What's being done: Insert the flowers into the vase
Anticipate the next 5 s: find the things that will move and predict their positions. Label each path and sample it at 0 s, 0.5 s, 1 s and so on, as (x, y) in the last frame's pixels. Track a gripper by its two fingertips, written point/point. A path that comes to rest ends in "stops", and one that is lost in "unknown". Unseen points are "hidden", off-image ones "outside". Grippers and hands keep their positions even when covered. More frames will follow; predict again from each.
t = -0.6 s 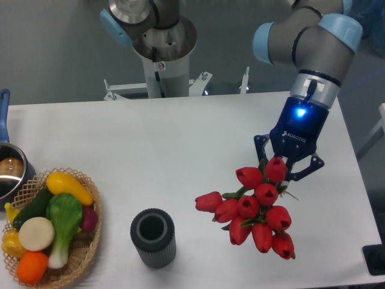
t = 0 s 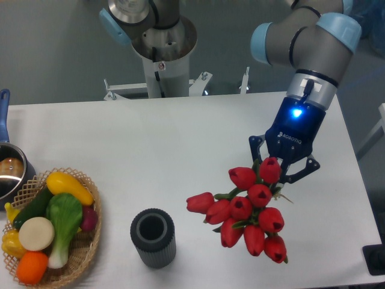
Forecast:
red tulip bouquet: (245, 210) (202, 194) (160, 179) (143, 176) (132, 177) (125, 179) (129, 186) (134, 196) (140, 206) (142, 213) (140, 214)
gripper: (268, 199)/(262, 196) (219, 206)/(214, 202) (180, 198)/(176, 194) (158, 189)/(155, 185) (139, 191)/(137, 187) (141, 202)/(139, 197) (143, 205)/(141, 201) (147, 211)/(144, 207) (152, 221)/(149, 217) (155, 227)/(152, 223) (153, 226)/(150, 222)

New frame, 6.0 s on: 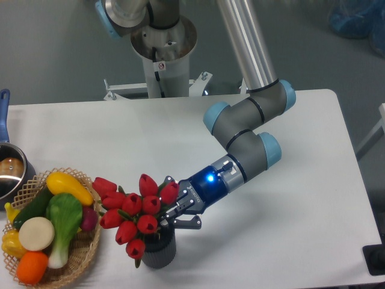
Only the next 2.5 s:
red tulip bouquet: (137, 215) (134, 222) (129, 232) (139, 211) stops
gripper: (150, 227)/(147, 222) (151, 229)/(146, 220) (154, 230)/(147, 218) (175, 234)/(153, 202) (217, 223)/(188, 194) (254, 203)/(220, 181)

